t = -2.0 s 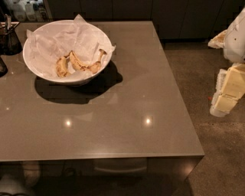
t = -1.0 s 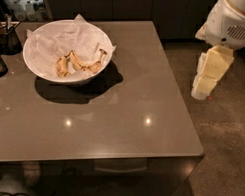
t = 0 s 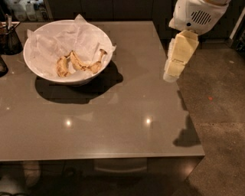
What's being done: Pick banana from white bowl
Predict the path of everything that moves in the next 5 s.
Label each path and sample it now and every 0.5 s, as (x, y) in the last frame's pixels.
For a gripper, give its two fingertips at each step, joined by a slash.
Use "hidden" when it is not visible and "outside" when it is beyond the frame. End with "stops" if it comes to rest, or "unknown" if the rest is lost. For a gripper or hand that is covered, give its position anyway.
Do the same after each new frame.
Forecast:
robot gripper: (170, 79)/(170, 25) (142, 69)/(147, 22) (113, 60)/(122, 16) (99, 61)/(110, 20) (86, 63)/(97, 24) (77, 63)/(89, 27) (77, 60)/(90, 30) (77, 59)/(87, 36) (77, 60)/(85, 41) (77, 61)/(84, 45) (77, 63)/(84, 47)

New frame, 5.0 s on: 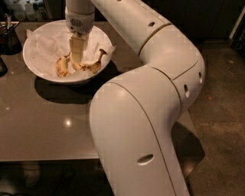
robot gripper: (77, 63)/(84, 47) (78, 65)/(85, 50) (78, 67)/(85, 53) (79, 69)/(86, 55) (80, 69)/(87, 56) (81, 70)/(88, 58) (82, 71)/(88, 61) (82, 72)/(87, 64) (83, 72)/(87, 64) (85, 72)/(88, 64) (85, 71)/(88, 64)

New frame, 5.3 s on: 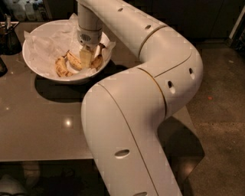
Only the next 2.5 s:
long spotted banana: (87, 62) (88, 55) (87, 53) (86, 51) (85, 53) (86, 54)
robot gripper: (86, 70)/(88, 63) (89, 64)/(92, 57) (89, 62)/(93, 54) (88, 61)/(91, 53) (87, 63)/(90, 54) (88, 64)/(92, 55)

